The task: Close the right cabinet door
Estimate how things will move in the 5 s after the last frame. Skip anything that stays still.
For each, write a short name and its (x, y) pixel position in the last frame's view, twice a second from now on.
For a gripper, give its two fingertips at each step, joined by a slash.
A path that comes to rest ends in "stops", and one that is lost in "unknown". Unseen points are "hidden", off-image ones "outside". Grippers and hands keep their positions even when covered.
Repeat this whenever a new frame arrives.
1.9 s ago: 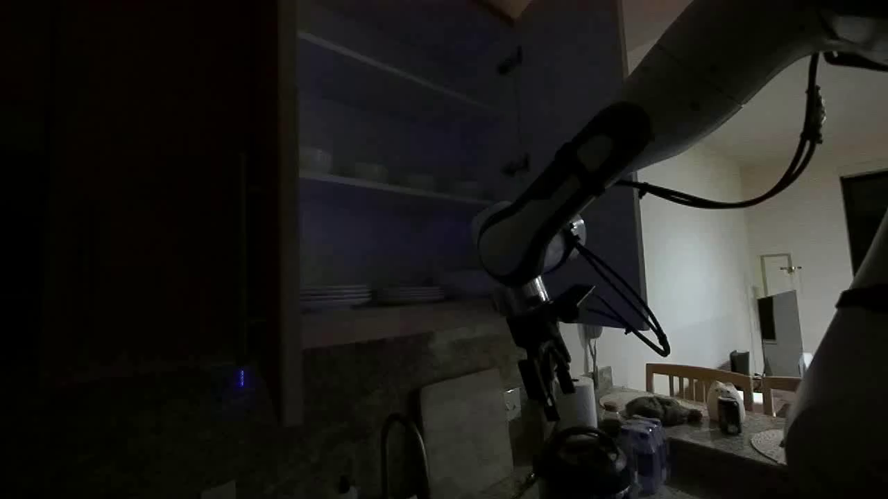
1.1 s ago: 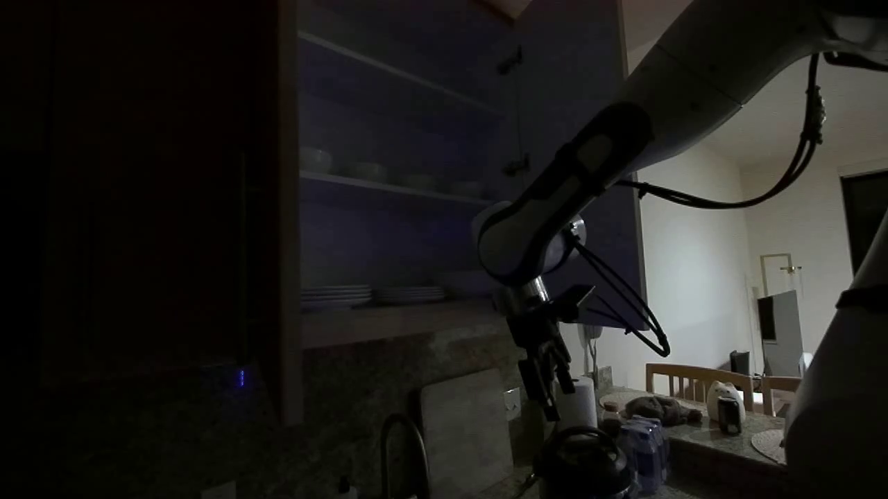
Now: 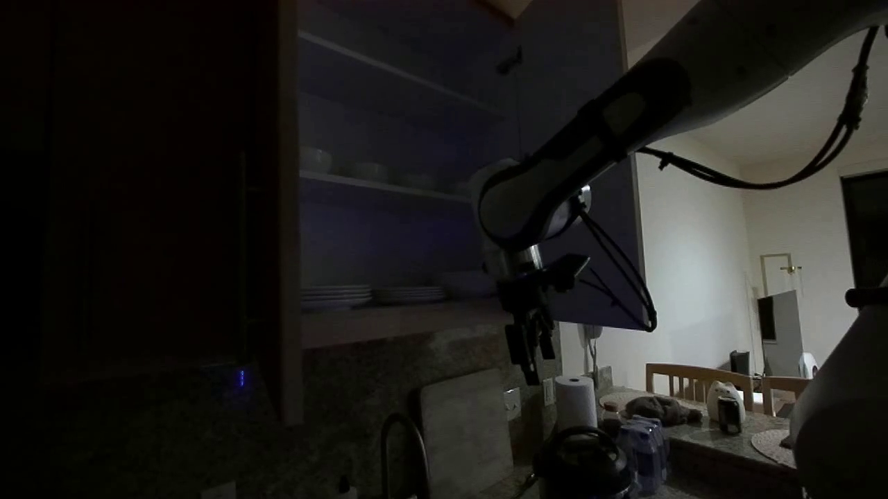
gripper: (550, 359)/(535, 384) (543, 312)/(526, 333) (540, 276)/(511, 293) (552, 248)/(514, 259) (572, 227)/(529, 233) (603, 219)/(557, 224) (617, 221)/(568, 224) (635, 215)/(584, 216) (630, 216)/(579, 216) (630, 216)/(579, 216) (614, 216)/(570, 218)

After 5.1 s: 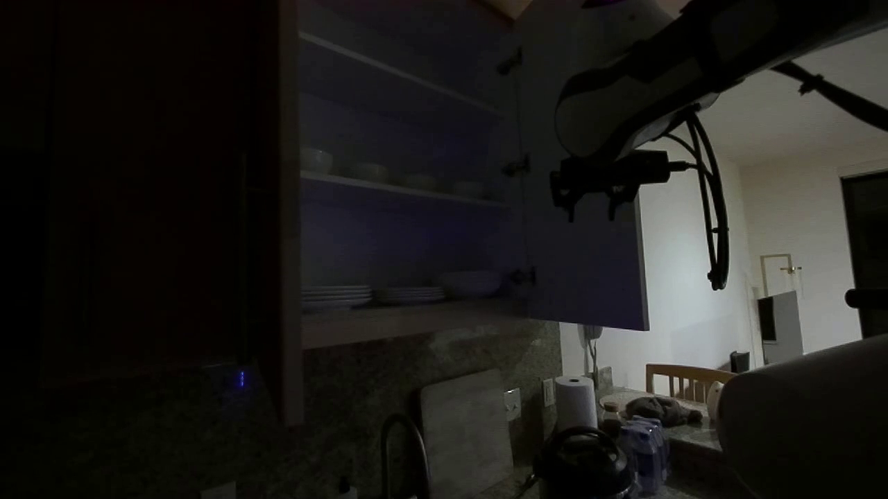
gripper: (610, 216)/(572, 219) (614, 220)/(601, 221) (612, 226)/(607, 226) (615, 224)/(610, 224) (649, 197)/(643, 197) (659, 189)/(655, 190) (665, 185)/(660, 185) (674, 175)/(669, 175) (669, 187)/(665, 187) stops

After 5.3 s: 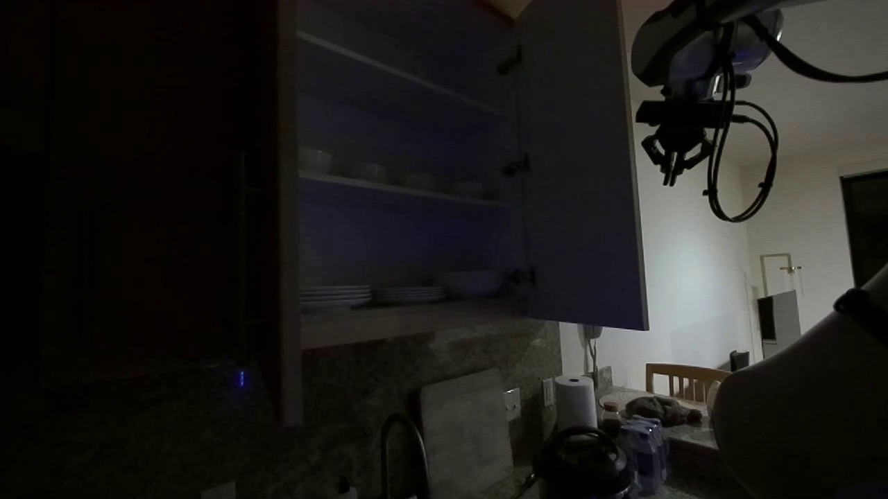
wooden cabinet door with bar handle: (577, 154) (577, 154) (577, 154) (577, 154) (575, 153) (570, 152) (562, 150) (551, 149) (537, 148) (521, 148) (513, 148)
gripper: (672, 184)/(668, 184) (660, 185)/(656, 184) (656, 184)/(652, 184) (650, 186)/(646, 185) (645, 187)/(641, 186) (627, 175)/(624, 174) (607, 173)/(604, 172) (584, 171)/(581, 169) (558, 156)/(555, 154) (517, 160)/(514, 158) (499, 162)/(496, 161)

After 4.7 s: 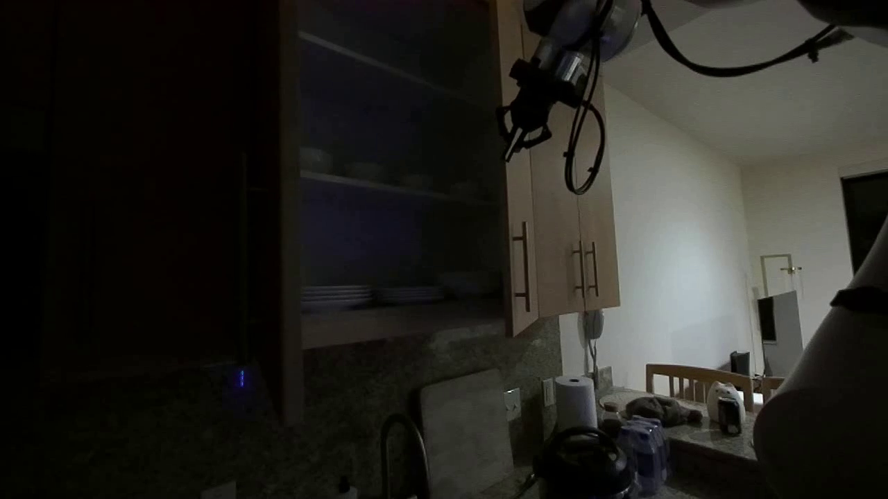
wooden cabinet door with bar handle: (516, 148) (511, 148) (503, 149) (497, 151) (491, 152) (486, 155) (481, 158) stops
gripper: (507, 161)/(504, 160) (498, 162)/(496, 161) (525, 144)/(522, 142) (533, 156)/(530, 154) (516, 172)/(513, 170) (528, 186)/(525, 185) (532, 204)/(529, 204) (540, 235)/(537, 236) (542, 268)/(538, 269) (536, 288)/(533, 289) (536, 297)/(534, 298)

